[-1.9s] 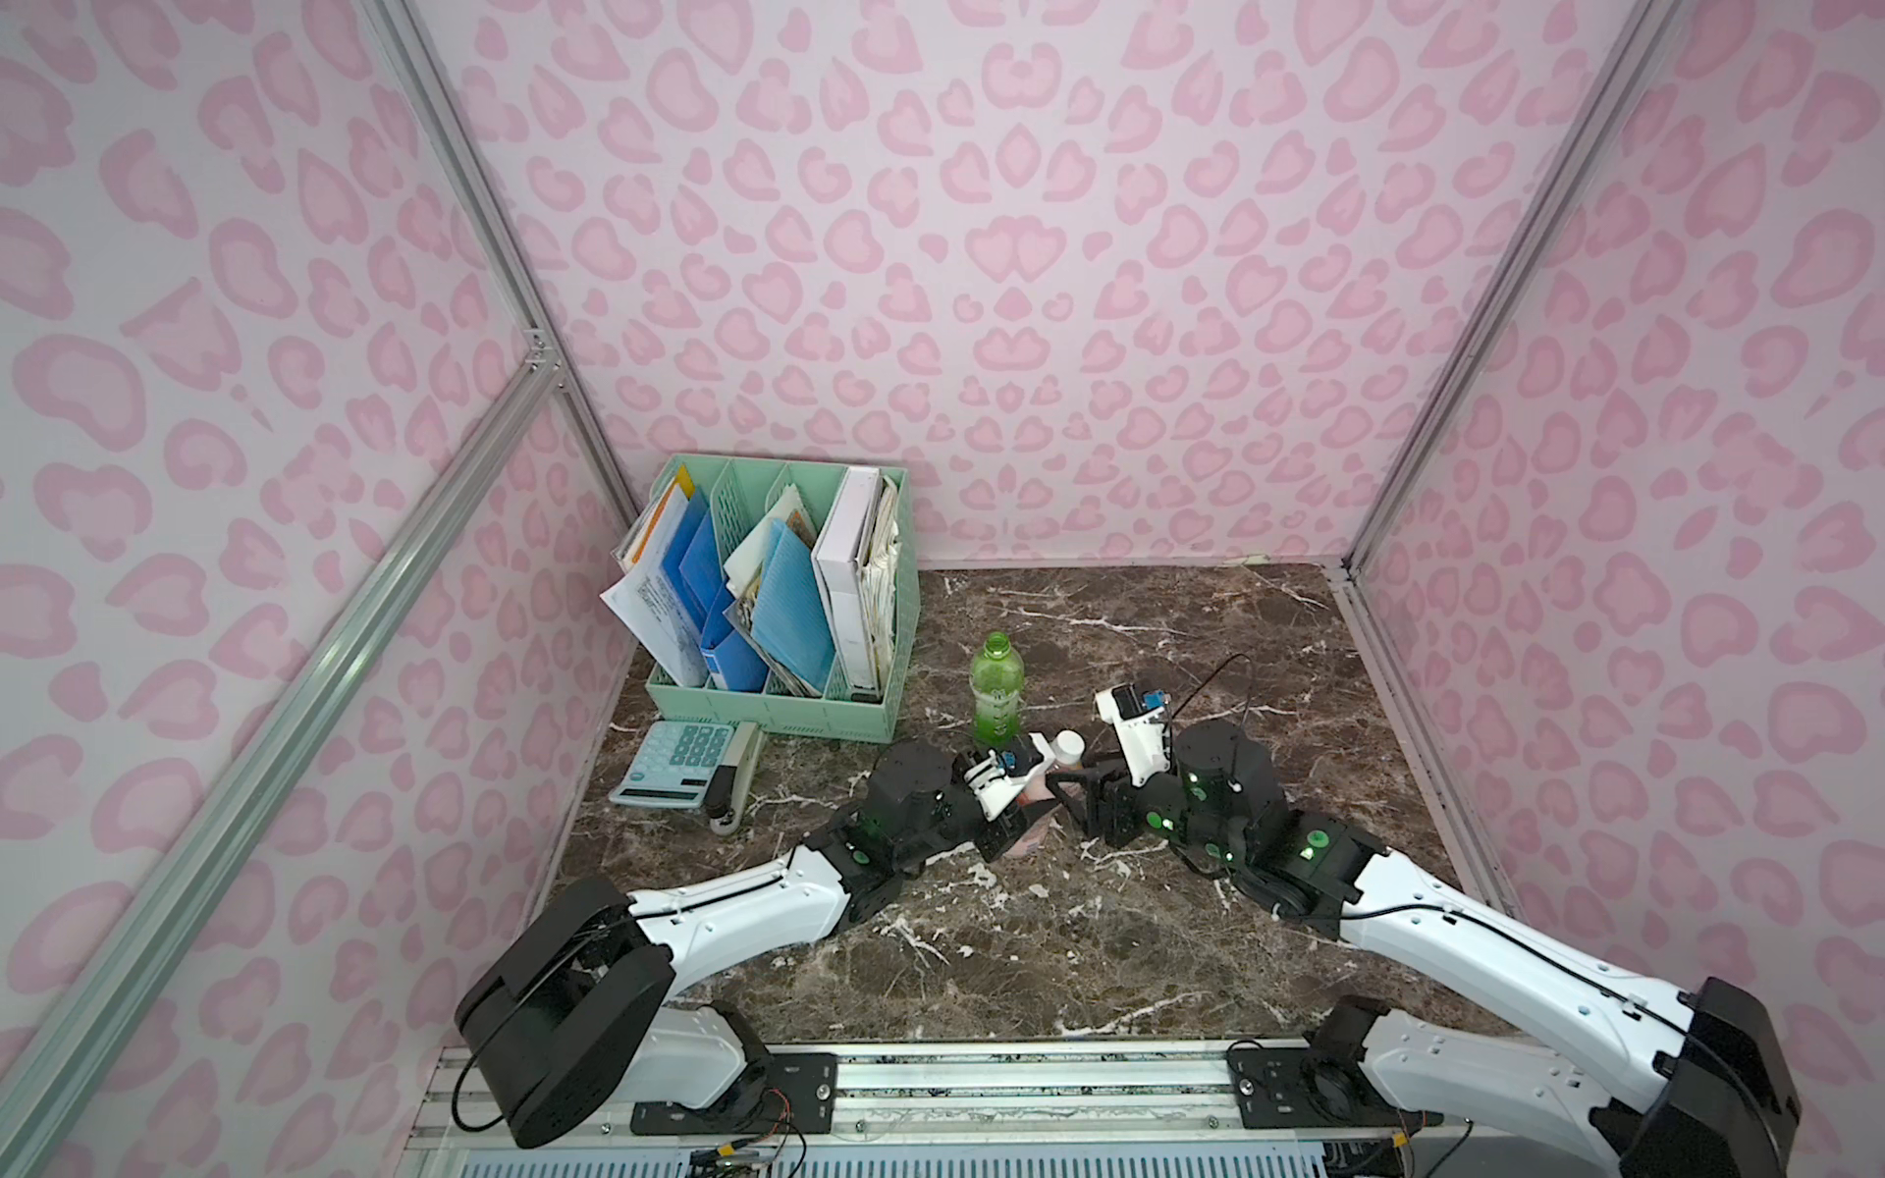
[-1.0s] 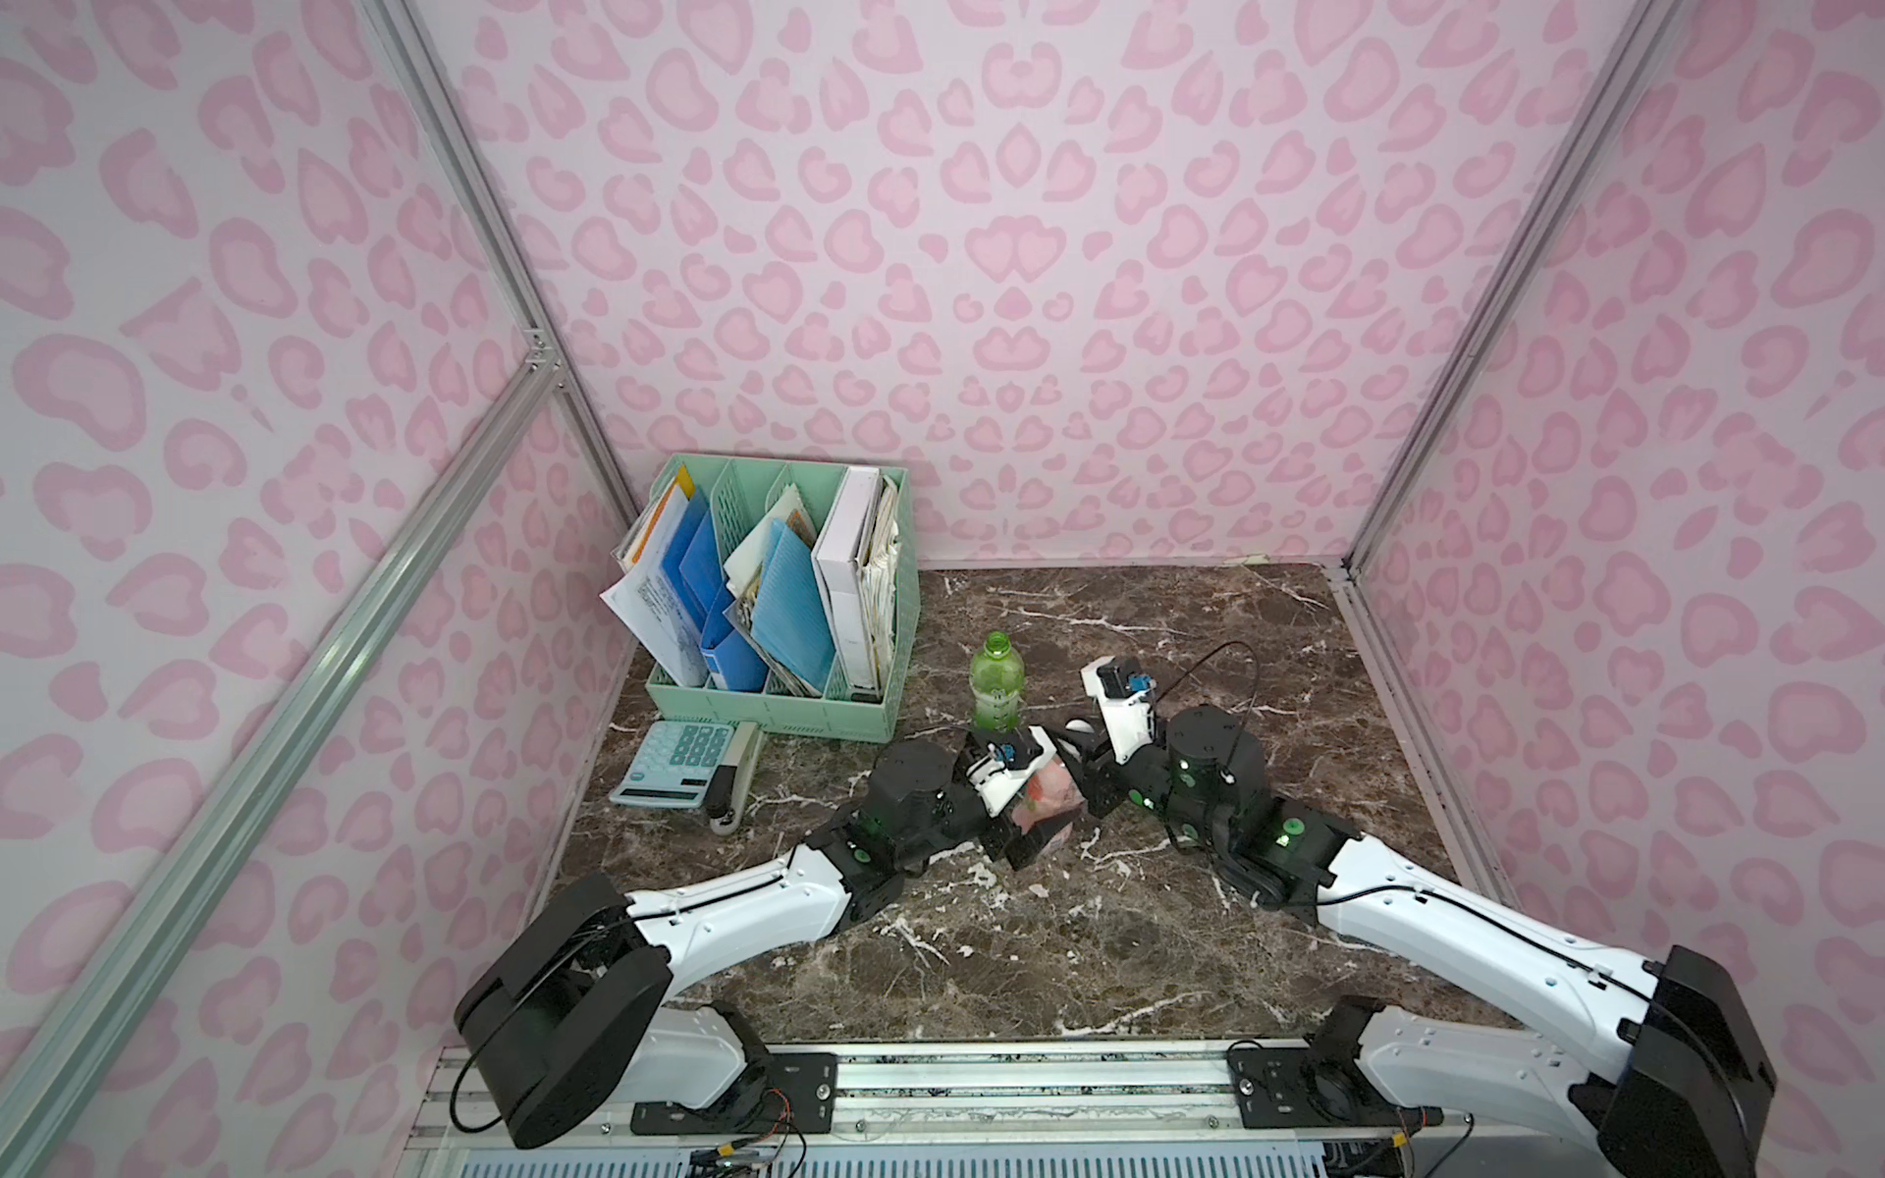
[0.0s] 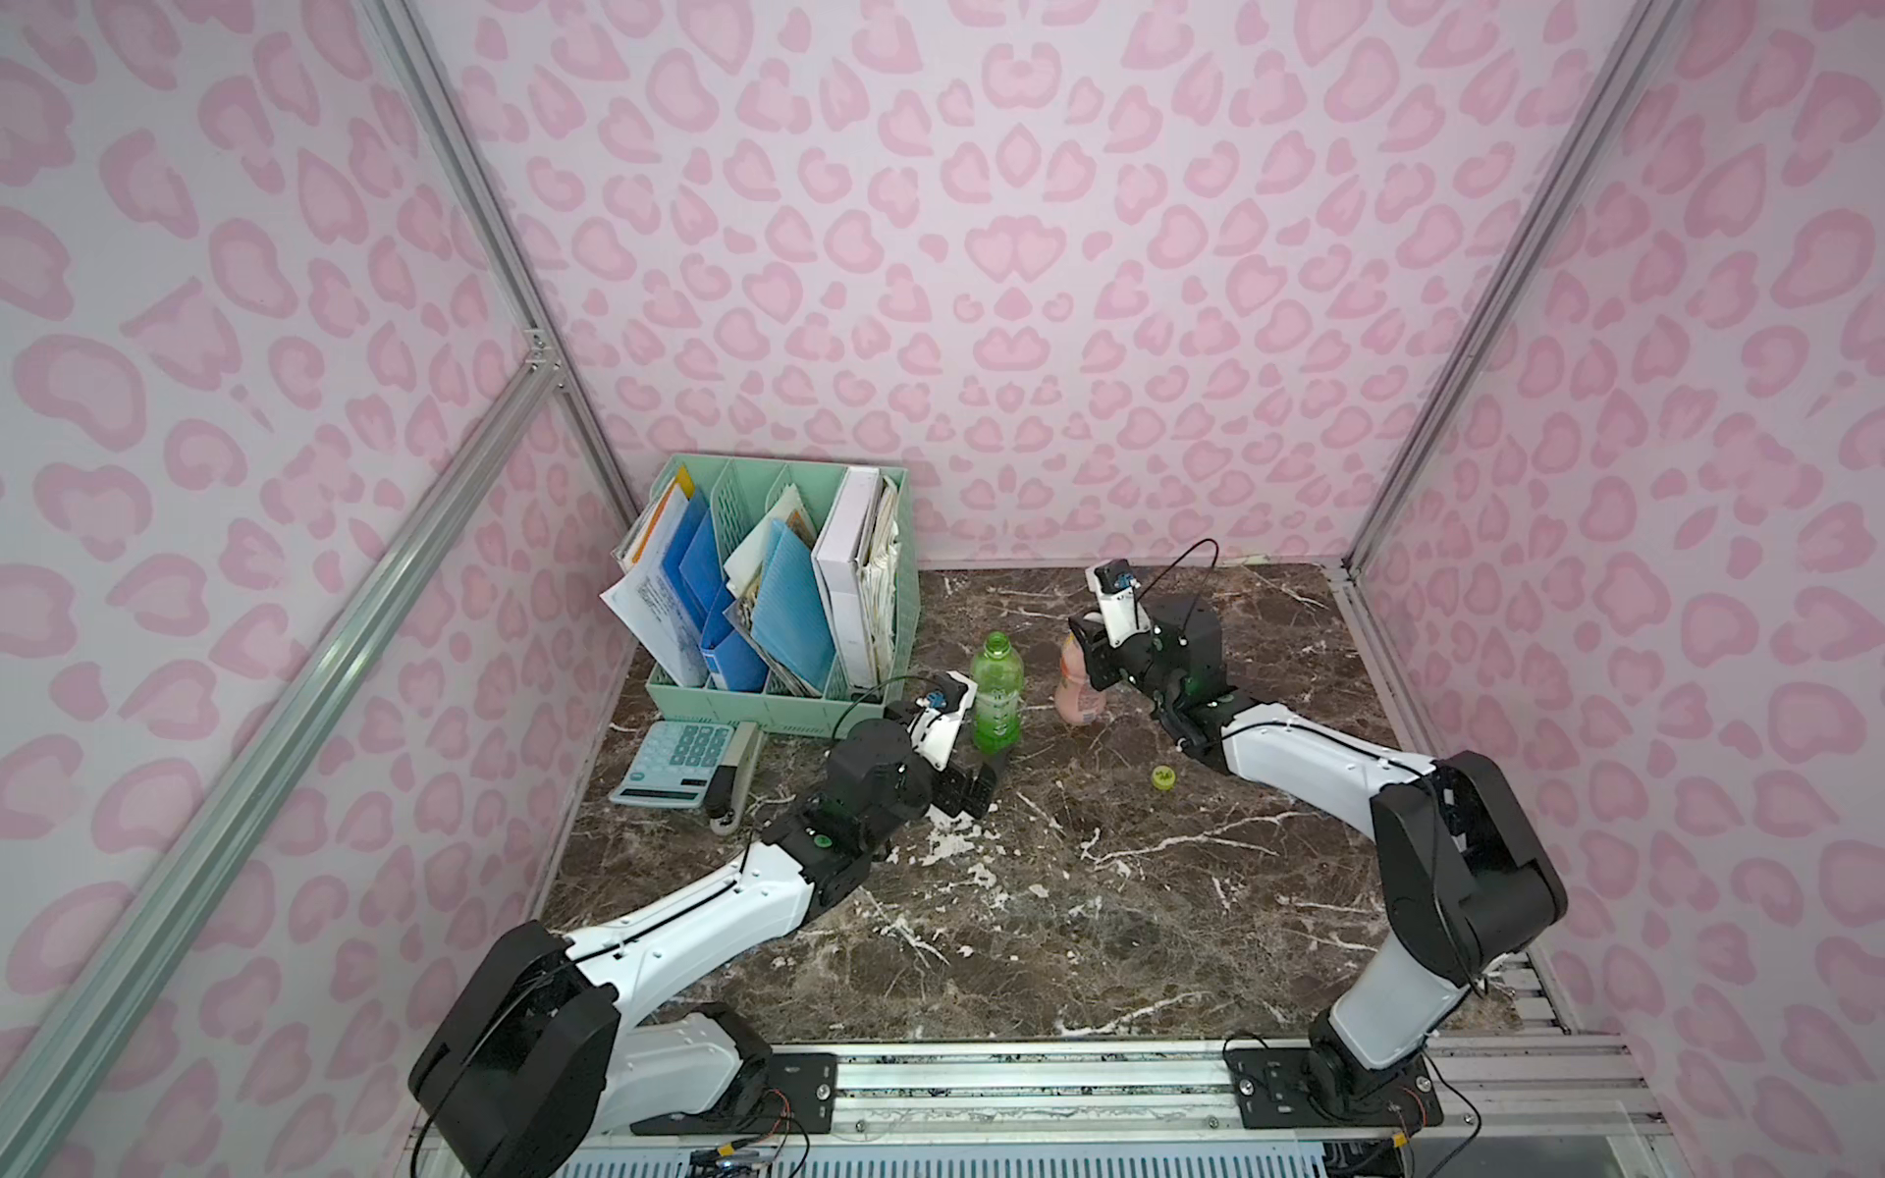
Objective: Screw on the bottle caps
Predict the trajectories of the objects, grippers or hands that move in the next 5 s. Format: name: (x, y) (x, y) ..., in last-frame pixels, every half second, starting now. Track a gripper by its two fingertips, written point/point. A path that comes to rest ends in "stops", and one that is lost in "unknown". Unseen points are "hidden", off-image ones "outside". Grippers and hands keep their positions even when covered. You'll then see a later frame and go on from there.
green bottle: (995, 695) (995, 695) (995, 695) (995, 695) (992, 701) (991, 743) (997, 784) (1007, 791) (1010, 794) stops
robot's left gripper: (943, 704)/(1009, 747) (944, 705)/(1010, 748) (946, 707)/(1012, 750) (908, 717)/(975, 749) (901, 713)/(967, 743) (928, 724)/(987, 763) (980, 751)/(1028, 809) (1011, 737)/(1051, 797) (1026, 742)/(1061, 798) stops
robot's right gripper: (1073, 620)/(1089, 611) (1065, 625)/(1097, 609) (1069, 619)/(1115, 598) (1014, 638)/(1057, 606) (961, 647)/(989, 623) (972, 666)/(985, 654) (996, 723)/(1012, 713) (1020, 724)/(1037, 717) (1019, 727)/(1036, 722) (1014, 730)/(1047, 720) (1127, 689)/(1173, 692)

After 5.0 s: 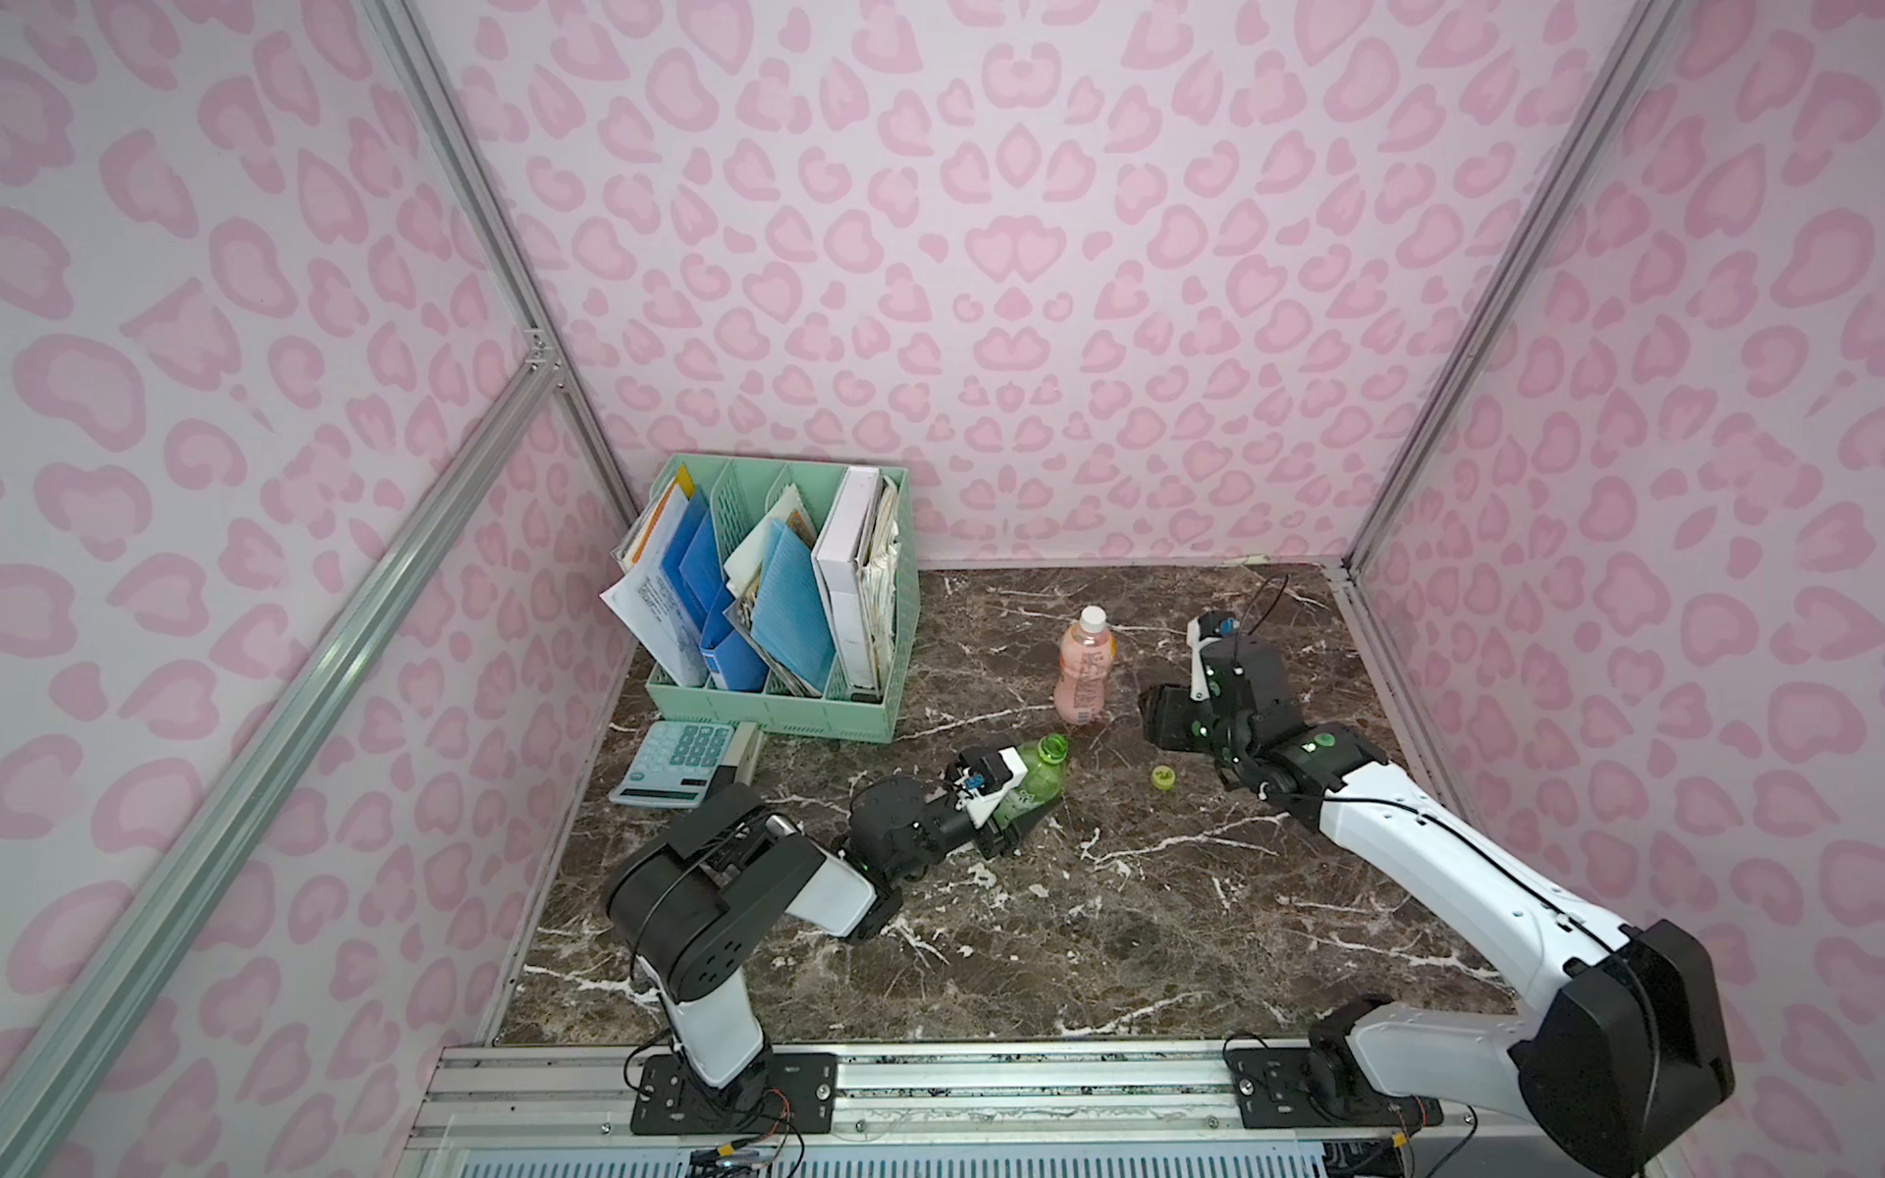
yellow-green bottle cap: (1163, 777) (1163, 777) (1160, 802) (1163, 852) (1155, 869) (1158, 869) (1158, 872) hidden hidden hidden (1107, 775)
robot's left gripper: (1029, 750)/(1059, 799) (1031, 752)/(1060, 801) (1031, 751)/(1061, 801) (1031, 751)/(1060, 801) (1030, 754)/(1059, 804) (1032, 755)/(1060, 806) (1034, 755)/(1062, 805) (1034, 755)/(1062, 805) (1038, 759)/(1064, 811) (1048, 769)/(1070, 822) (1056, 780)/(1073, 833)
robot's right gripper: (1139, 699)/(1186, 703) (1150, 755)/(1191, 760) (1145, 764)/(1168, 765) (1152, 839)/(1171, 838) (1135, 837)/(1169, 832) (1144, 859)/(1176, 855) (1141, 865)/(1171, 861) (1146, 869)/(1172, 865) (1142, 839)/(1163, 835) (1129, 783)/(1148, 777) (1102, 781)/(1119, 775)

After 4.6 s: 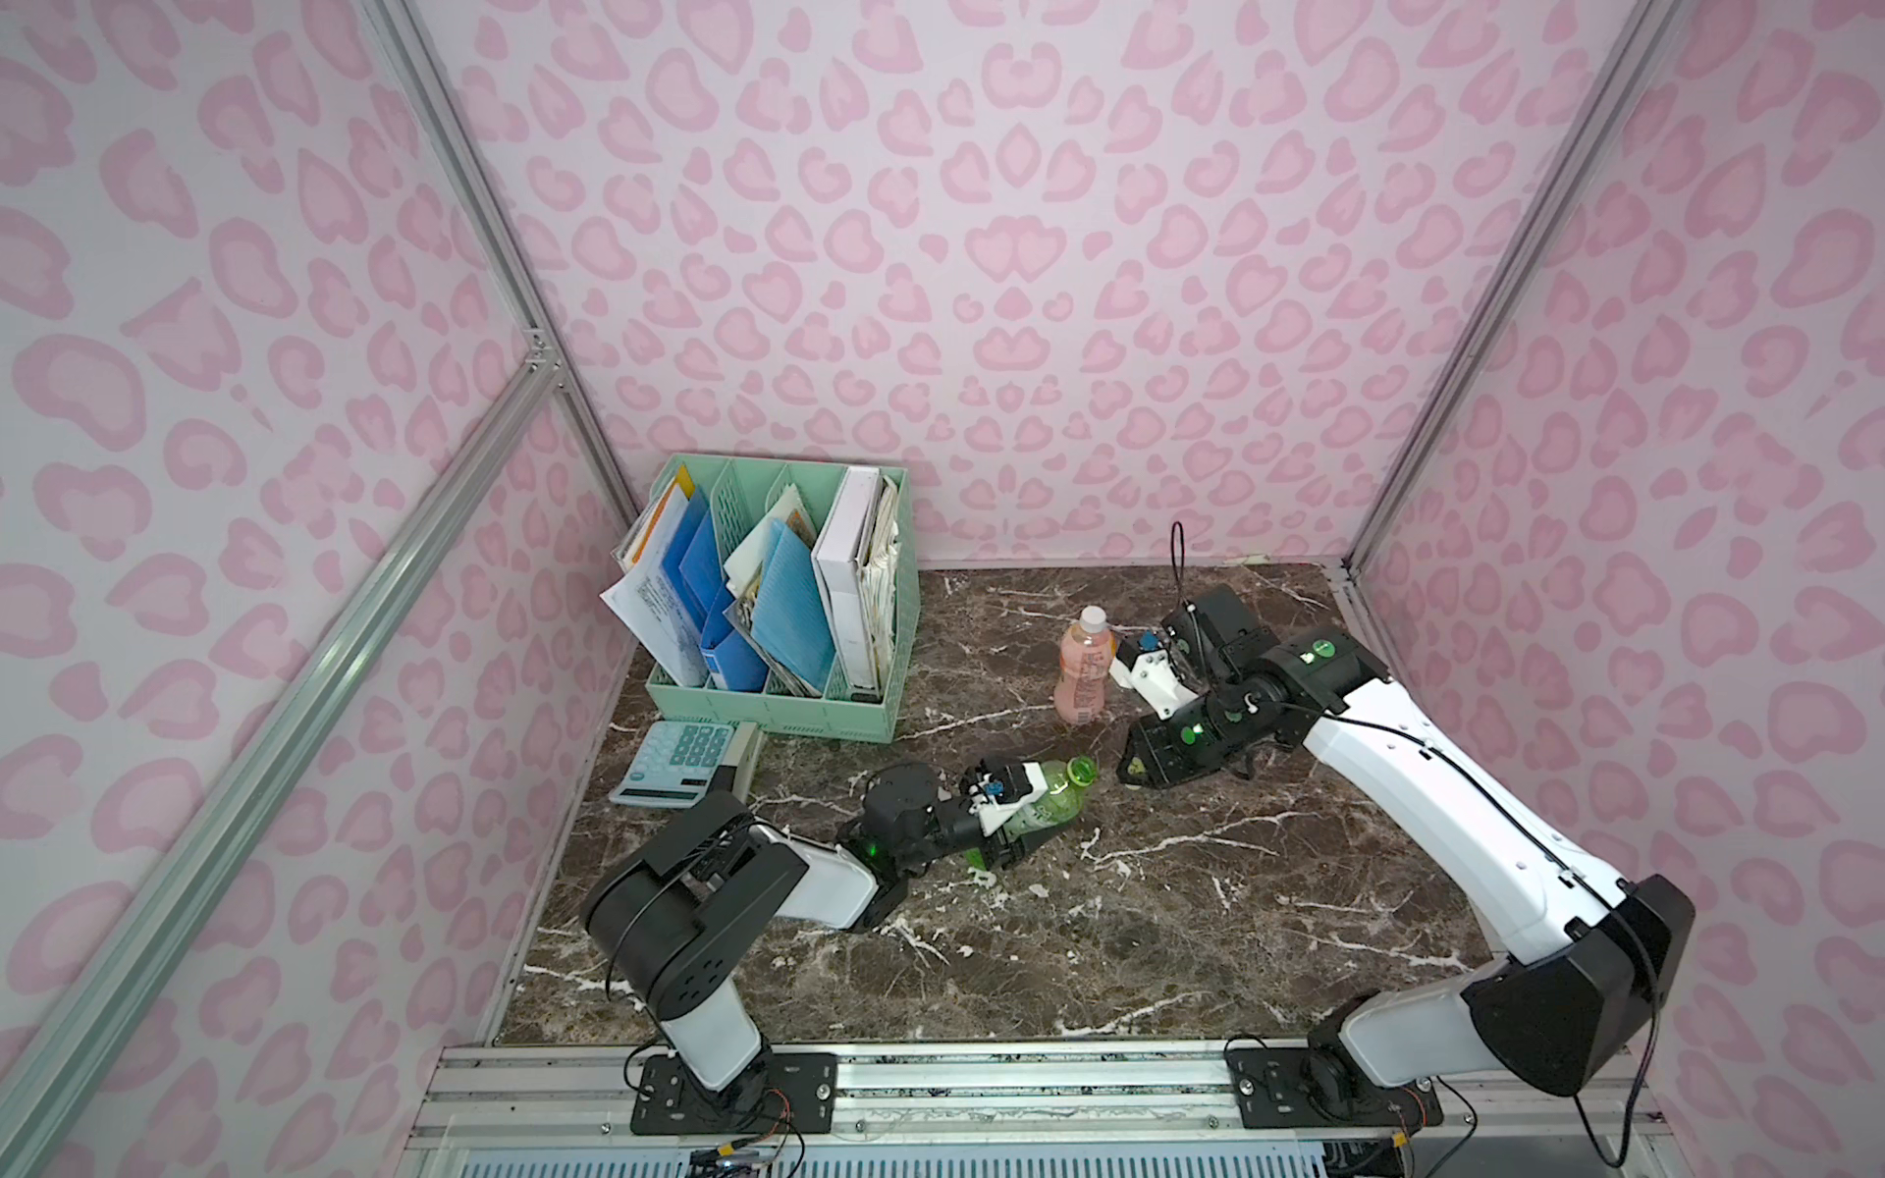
green bottle: (1031, 813) (1037, 819) (1037, 822) (1037, 822) (1037, 822) (1034, 822) (1039, 814) (1043, 803) (1045, 787) stops
yellow-green bottle cap: hidden (1106, 775) (1093, 780) (1090, 781) (1090, 783) (1087, 781) (1089, 768) (1087, 751) (1082, 729) stops
robot's left gripper: (1050, 771)/(1071, 825) (1057, 781)/(1074, 834) (1059, 784)/(1074, 837) (1059, 783)/(1075, 835) (1059, 786)/(1075, 838) (1057, 785)/(1075, 835) (1060, 775)/(1079, 826) (1062, 769)/(1082, 819) (1060, 744)/(1085, 792) stops
robot's right gripper: (1123, 776)/(1142, 770) (1096, 779)/(1112, 773) (1084, 782)/(1100, 775) (1082, 785)/(1098, 778) (1082, 791)/(1098, 784) (1081, 785)/(1096, 778) (1069, 775)/(1091, 766) (1073, 726)/(1106, 713) (1105, 703)/(1122, 700) (1094, 697)/(1105, 695) (1085, 706)/(1095, 702)

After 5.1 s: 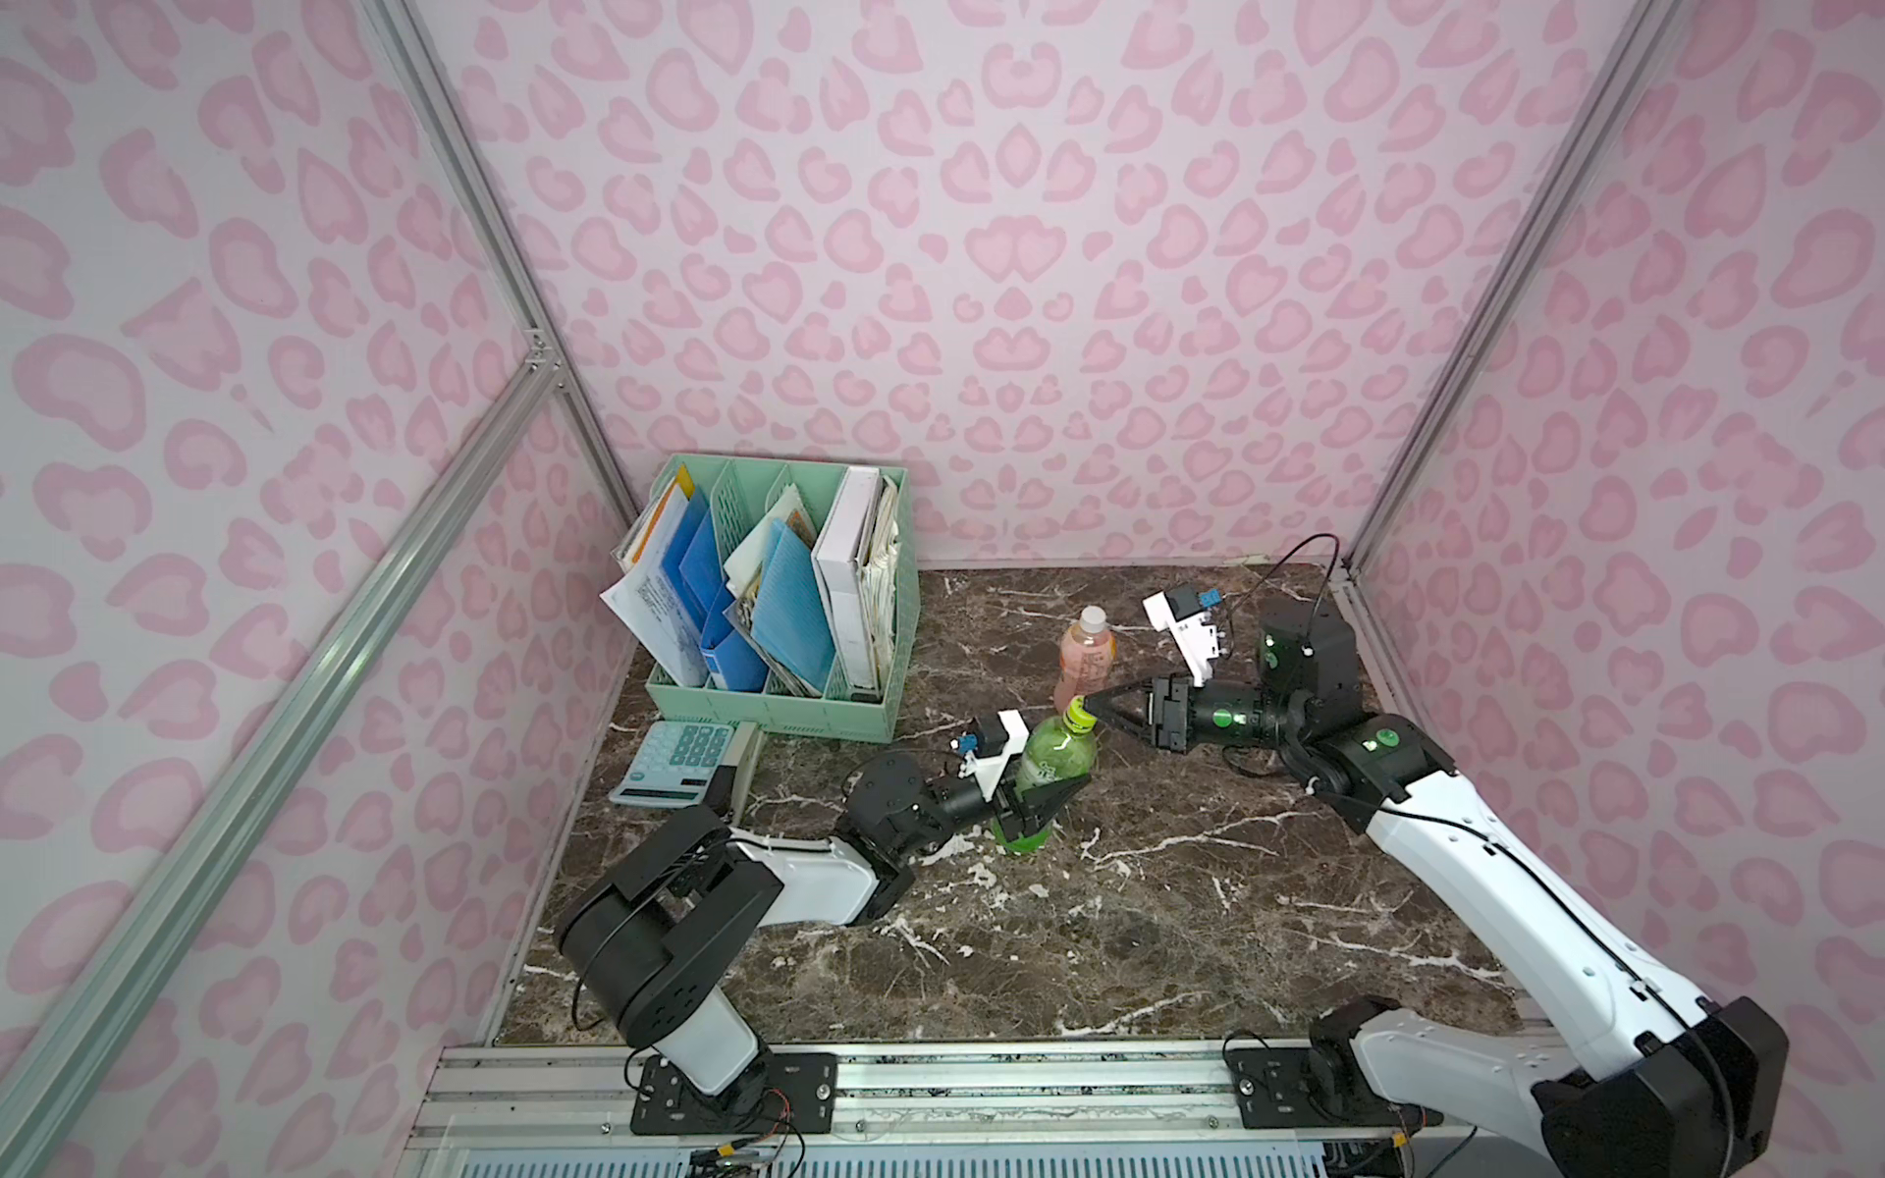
green bottle: (1049, 775) (1050, 777) (1051, 779) (1051, 779) (1051, 776) (1050, 772) (1056, 775) (1054, 771) (1044, 775) (1020, 781) (1003, 789)
yellow-green bottle cap: (1081, 713) (1082, 714) (1083, 715) (1083, 713) (1080, 708) (1080, 705) (1087, 710) (1082, 705) (1082, 711) (1078, 740) (1071, 765)
robot's left gripper: (1064, 729)/(1089, 776) (1068, 730)/(1091, 778) (1069, 730)/(1091, 778) (1066, 728)/(1090, 774) (1065, 727)/(1090, 771) (1063, 724)/(1088, 768) (1074, 728)/(1096, 775) (1071, 727)/(1093, 771) (1060, 720)/(1084, 762) (1050, 740)/(1062, 793) (1033, 755)/(1038, 808)
robot's right gripper: (1086, 703)/(1096, 700) (1088, 677)/(1099, 672) (1072, 690)/(1080, 686) (1078, 698)/(1085, 694) (1087, 704)/(1094, 700) (1098, 713)/(1107, 707) (1080, 680)/(1089, 675) (1081, 699)/(1089, 694) (1094, 729)/(1105, 719) (1114, 744)/(1128, 716) (1112, 775)/(1112, 715)

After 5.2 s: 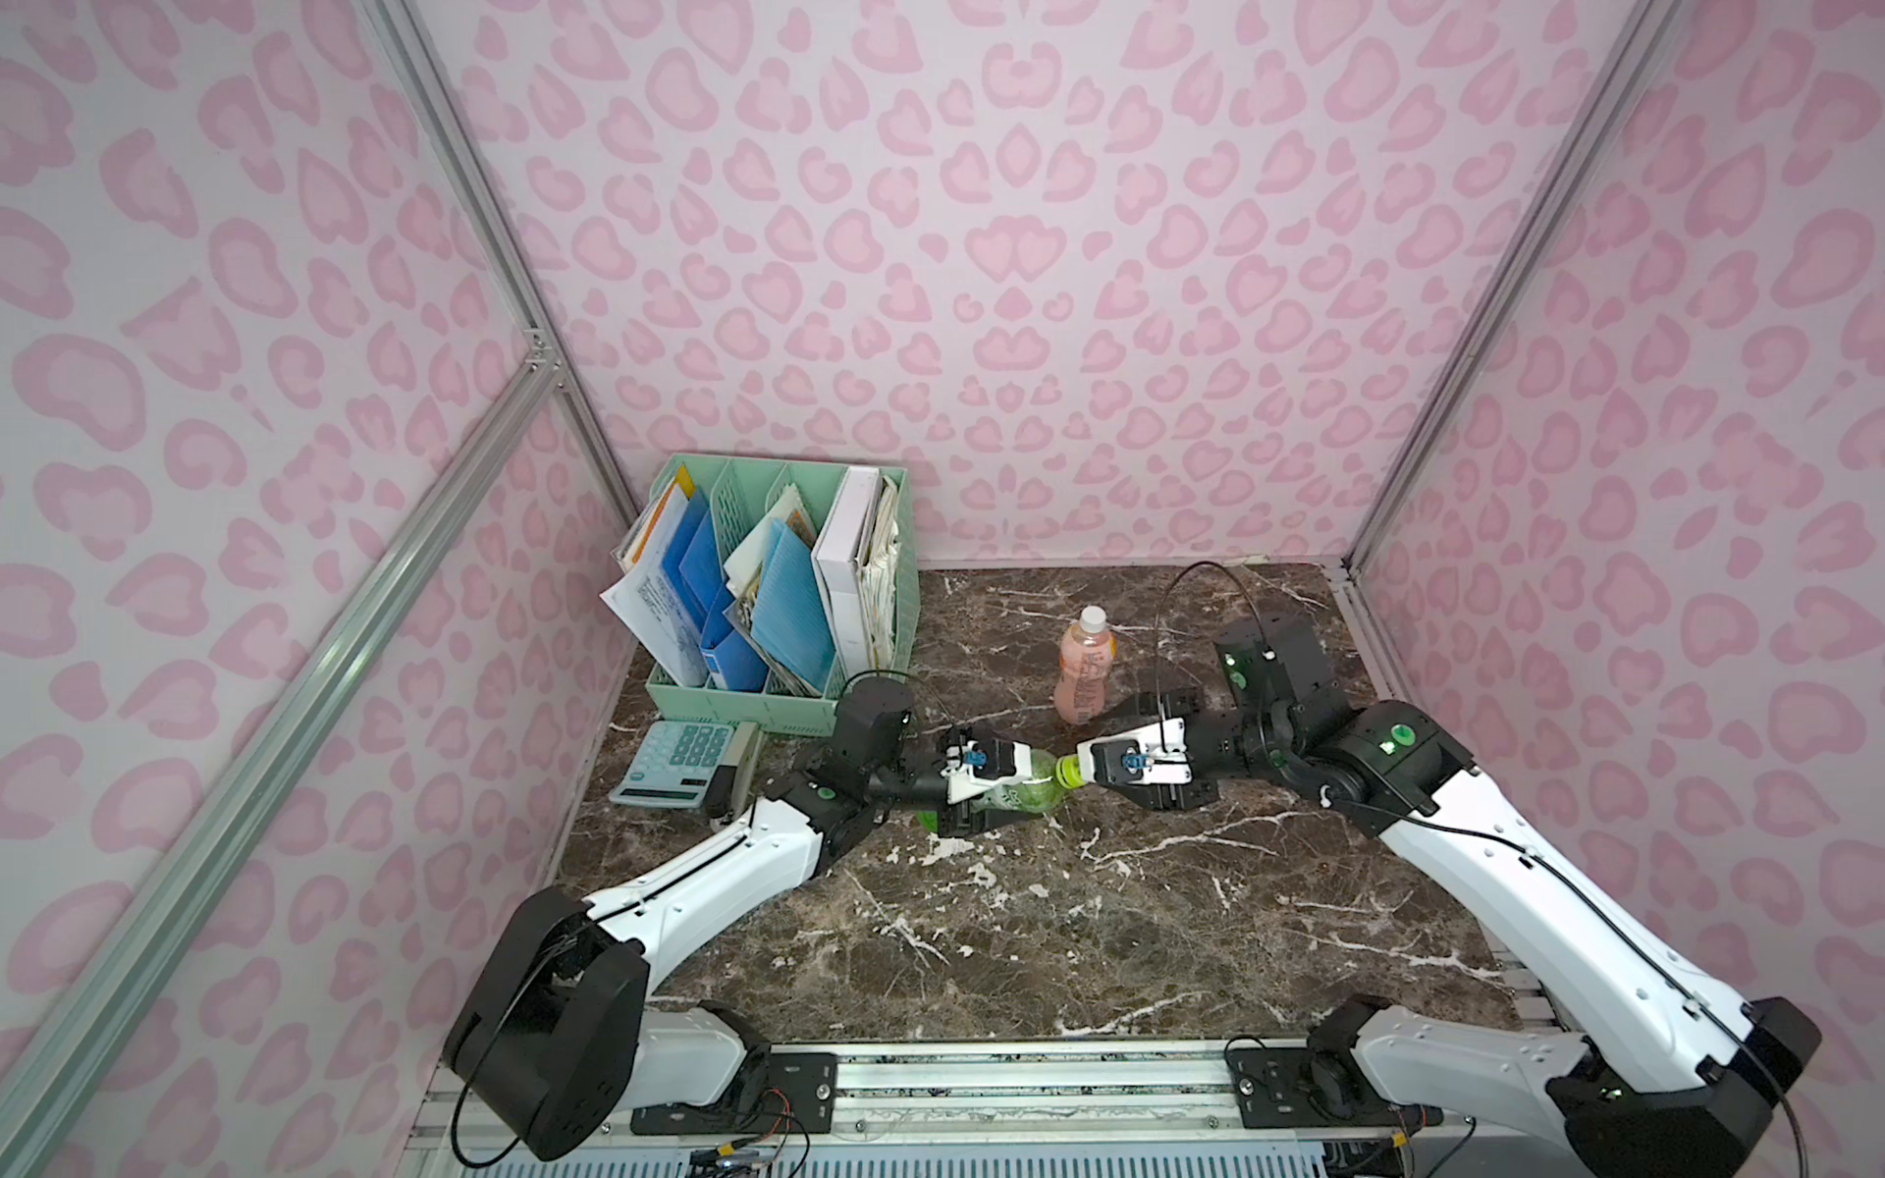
robot's right gripper: (1101, 780)/(1094, 723) (1090, 796)/(1078, 758) (1085, 795)/(1074, 761) (1071, 805)/(1069, 779) (1066, 785)/(1077, 793) (1097, 732)/(1129, 702) (1105, 814)/(1098, 762) (1096, 818)/(1083, 787) (1078, 813)/(1075, 788) (1066, 783)/(1077, 789) (1100, 733)/(1125, 708)

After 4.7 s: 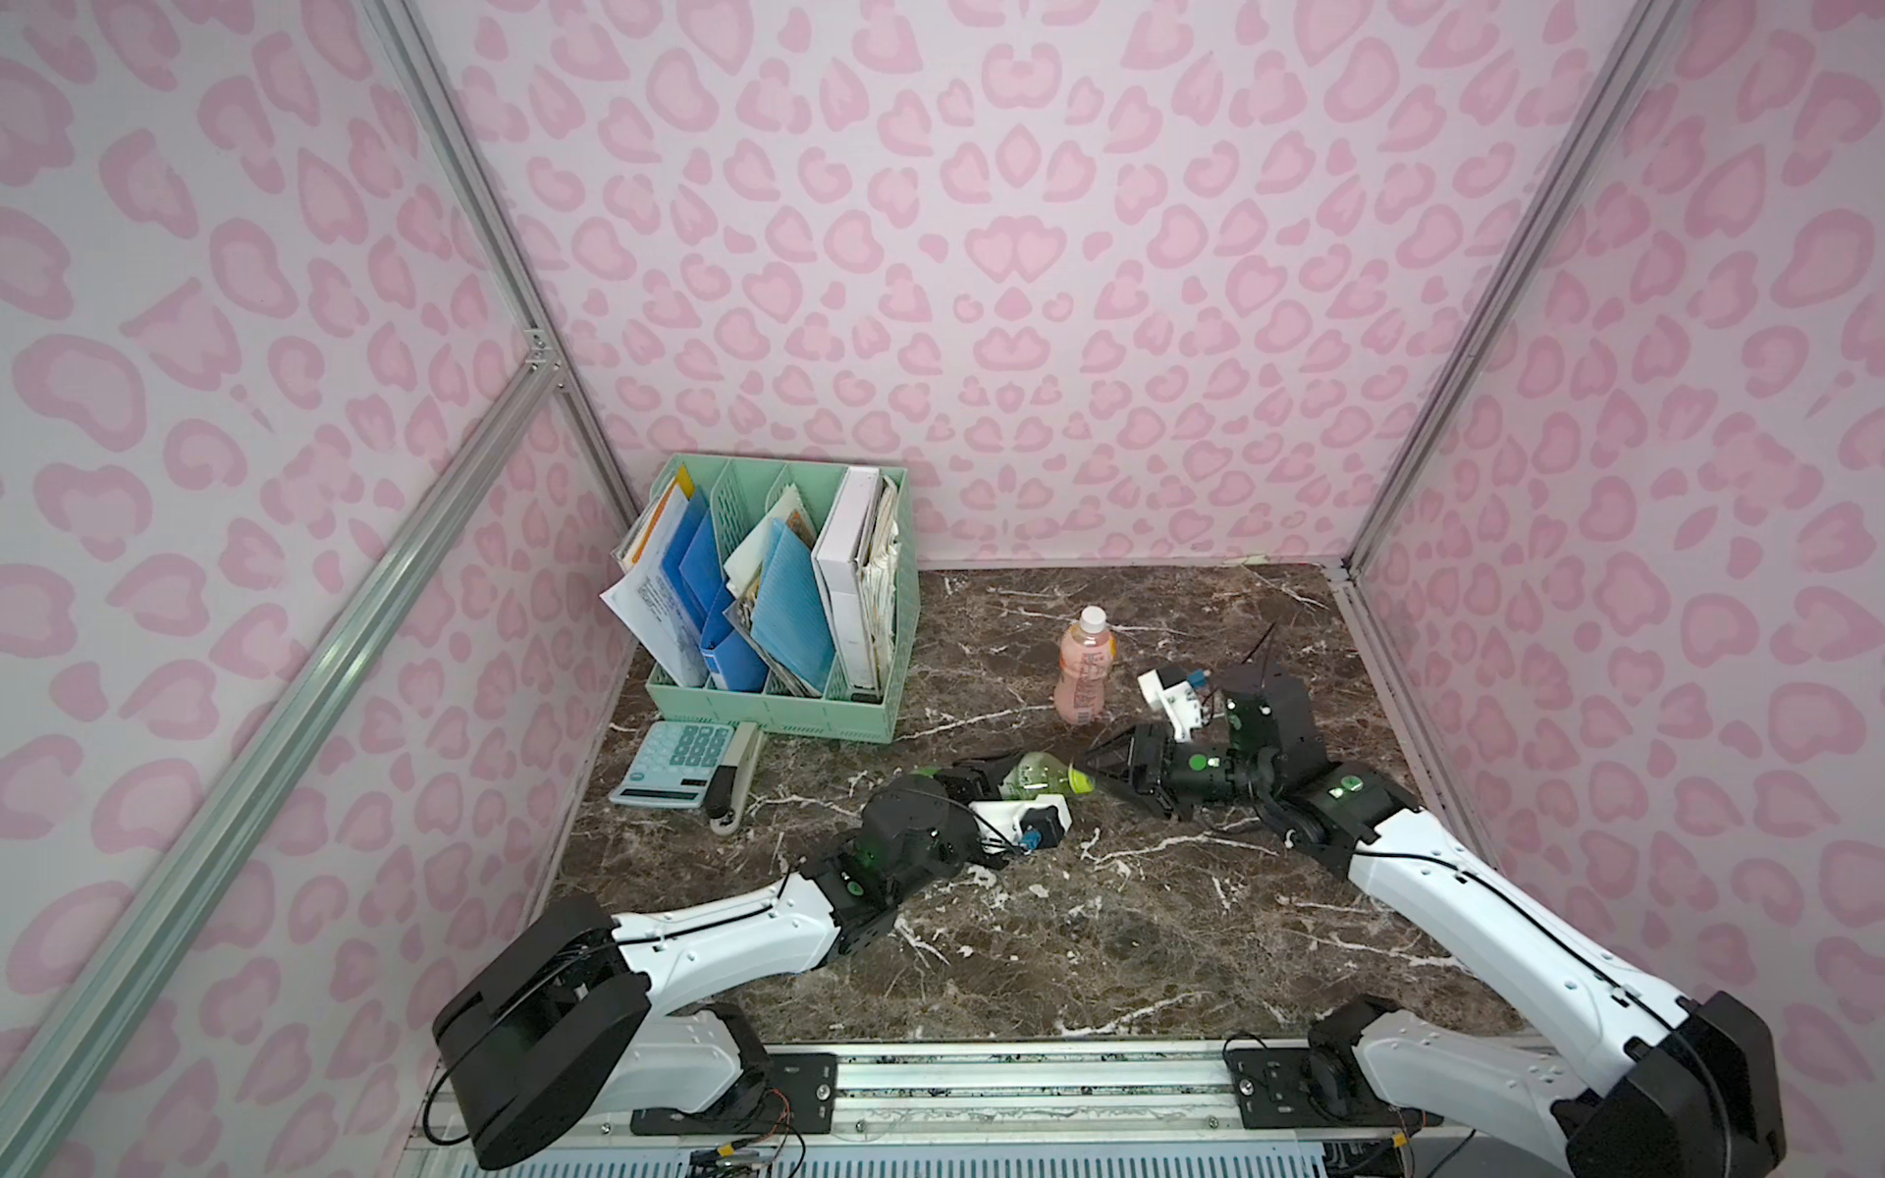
green bottle: (1013, 792) (1001, 786) (1001, 807) (998, 813) (991, 811) (1000, 788) (1014, 783) (1023, 780) (1042, 763) (1054, 751) (1051, 751)
yellow-green bottle cap: (1078, 780) (1069, 772) (1078, 792) (1075, 798) hidden (1066, 751) (1078, 722) (1074, 722) (1060, 710) hidden hidden
robot's left gripper: (1027, 755)/(1041, 801) (1026, 752)/(1033, 804) (1040, 777)/(1040, 830) (1039, 784)/(1039, 836) (1024, 773)/(1034, 824) (1025, 750)/(1041, 797) (1045, 731)/(1069, 775) (1050, 728)/(1075, 774) (960, 681)/(1022, 737) (908, 679)/(979, 718) (905, 679)/(976, 717)
robot's right gripper: (1076, 759)/(1090, 774) (1107, 777)/(1120, 729) (1094, 813)/(1083, 773) (1085, 799)/(1079, 785) (1066, 790)/(1072, 773) (1067, 740)/(1091, 730) (1052, 730)/(1077, 714) (1045, 704)/(1057, 697) (1047, 686)/(1063, 676) (1039, 684)/(1055, 675) (1032, 699)/(1058, 682)

